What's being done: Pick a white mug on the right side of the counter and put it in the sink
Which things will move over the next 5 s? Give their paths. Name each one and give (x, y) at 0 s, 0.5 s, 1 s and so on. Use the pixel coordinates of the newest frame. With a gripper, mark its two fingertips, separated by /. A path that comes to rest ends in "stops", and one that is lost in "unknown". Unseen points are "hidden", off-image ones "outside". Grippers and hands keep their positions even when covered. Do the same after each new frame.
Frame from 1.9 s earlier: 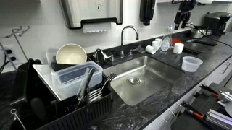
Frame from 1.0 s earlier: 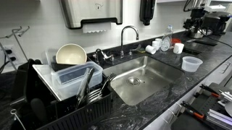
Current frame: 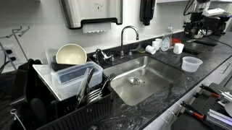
gripper: (195, 34)/(187, 36) (193, 38)/(186, 40) (191, 39)/(185, 41) (191, 39)/(185, 41) (186, 42)/(179, 43) (184, 44)/(176, 46) (185, 45)/(177, 48) (186, 41)/(179, 44) (183, 41)/(176, 44) (181, 43)/(174, 45) (181, 44)/(174, 46)

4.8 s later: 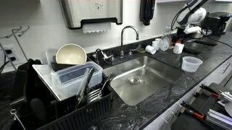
white mug: (178, 48) (178, 48) (180, 49) (182, 49) (183, 49) (184, 48) (185, 47) (185, 46) (182, 46) (172, 47) (163, 51)
gripper: (181, 44)/(174, 46) (180, 45)/(173, 47) (181, 49)/(178, 50) (180, 49)/(180, 49) (180, 49)/(179, 49) (181, 48)/(181, 48) (182, 46)/(182, 46) (182, 47)/(182, 47) (179, 46)/(178, 46) (168, 47)/(167, 47) (160, 52)/(160, 52)

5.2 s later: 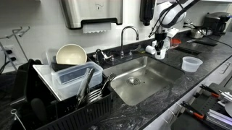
white mug: (161, 53) (159, 56) (158, 58) (155, 64) (152, 69) (149, 72) stops
gripper: (159, 54)/(159, 54) (158, 60)/(158, 60) (158, 60)/(158, 60) (156, 66)/(155, 66) (152, 71)/(152, 71) (149, 73)/(149, 74) (148, 72)/(148, 73) (148, 71)/(148, 74) (147, 65)/(148, 69) (151, 58)/(152, 63) (162, 53)/(161, 58)

